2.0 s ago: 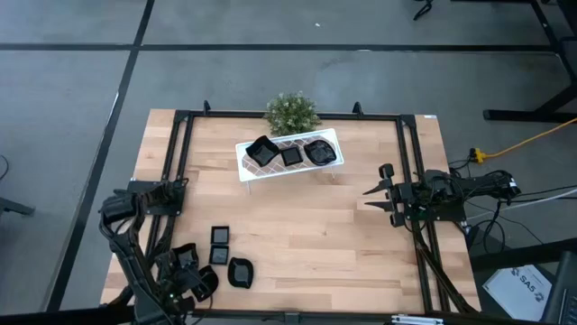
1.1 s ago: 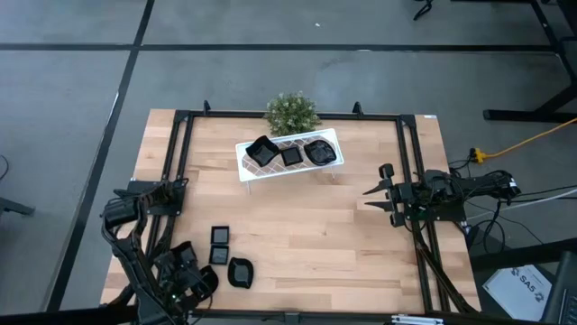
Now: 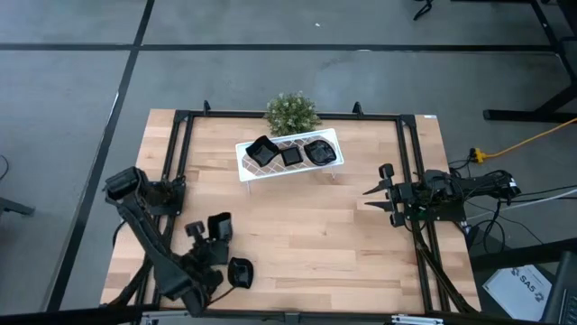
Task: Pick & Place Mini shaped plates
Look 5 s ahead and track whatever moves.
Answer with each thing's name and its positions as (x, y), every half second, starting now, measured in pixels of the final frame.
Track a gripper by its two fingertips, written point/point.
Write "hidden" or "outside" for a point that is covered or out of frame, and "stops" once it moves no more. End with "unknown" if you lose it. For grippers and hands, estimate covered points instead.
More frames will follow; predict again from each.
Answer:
black flared square bowl: (220, 226) (233, 200) (245, 175) (255, 152) (262, 146) (265, 146) (264, 148) stops
robot's left gripper: (219, 241)/(219, 242) (235, 217)/(235, 217) (246, 190)/(246, 190) (248, 163)/(248, 163) (251, 156)/(251, 156) (255, 155)/(255, 155) (251, 157)/(251, 157) (251, 155)/(251, 155) (251, 152)/(250, 154) (252, 159)/(251, 164) (247, 182)/(246, 187)

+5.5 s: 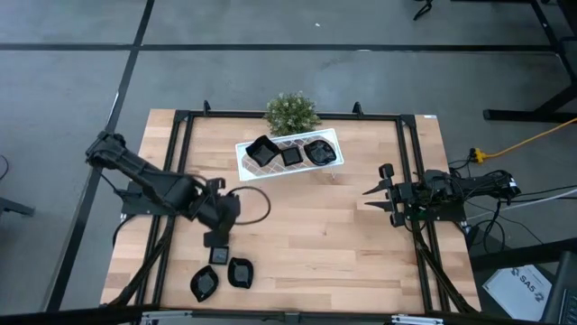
black leaf-shaped dish: (240, 273) (240, 273) (240, 273) (240, 273) (240, 273) (240, 273) (240, 273) (240, 272) (242, 269) (247, 265) (254, 258)
robot's left gripper: (231, 213)/(231, 218) (241, 231)/(241, 236) (255, 247)/(254, 252) (253, 261)/(252, 265) (249, 274)/(247, 278) (250, 283)/(247, 289) (241, 284)/(237, 293) (240, 284)/(237, 292) (241, 280)/(240, 283) (244, 278)/(244, 278) (251, 271)/(251, 271)

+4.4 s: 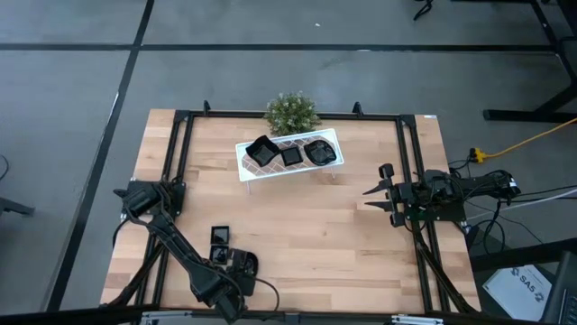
black leaf-shaped dish: (245, 266) (253, 260) (261, 252) (270, 234) (281, 220) (292, 208) (302, 192) (309, 172) (312, 156) (316, 151) (319, 150)
robot's left gripper: (244, 279)/(244, 279) (250, 273)/(250, 273) (259, 264)/(259, 264) (266, 249)/(266, 249) (283, 231)/(283, 231) (296, 217)/(296, 217) (297, 209)/(297, 209) (305, 184)/(305, 184) (308, 165)/(308, 165) (314, 164)/(314, 164) (318, 161)/(318, 161)

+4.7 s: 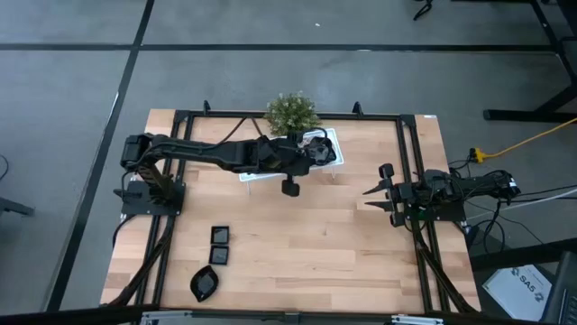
robot's left gripper: (316, 161)/(316, 161) (318, 159)/(318, 159) (318, 156)/(318, 160) (315, 158)/(315, 163) (310, 161)/(310, 161) (313, 161)/(313, 161) (328, 160)/(328, 160) (319, 177)/(319, 177) (294, 209)/(294, 209) (271, 229)/(271, 230) (251, 241)/(251, 242)

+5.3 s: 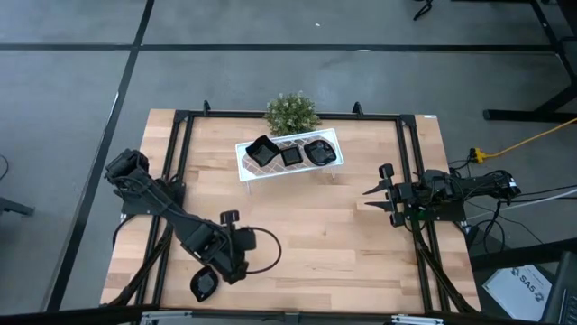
robot's left gripper: (248, 243)/(248, 245) (235, 245)/(236, 251) (224, 247)/(224, 252) (222, 235)/(224, 240) (231, 224)/(231, 227) (224, 223)/(224, 225) (222, 223)/(222, 226) (222, 220)/(221, 228) (221, 222)/(220, 230) (223, 228)/(223, 231) (231, 229)/(231, 229)

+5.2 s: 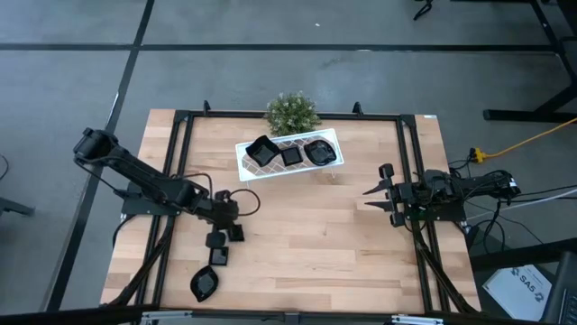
small black square dish: (235, 233) (254, 234) (268, 218) (278, 198) (285, 175) (291, 162) (291, 159) stops
robot's left gripper: (236, 227)/(236, 227) (254, 226)/(254, 226) (267, 213)/(267, 213) (274, 189)/(274, 189) (280, 167)/(280, 167) (289, 154)/(289, 154) (290, 146)/(290, 146) (288, 146)/(288, 146) (288, 145)/(289, 147) (290, 142)/(292, 148) (287, 166)/(288, 173)

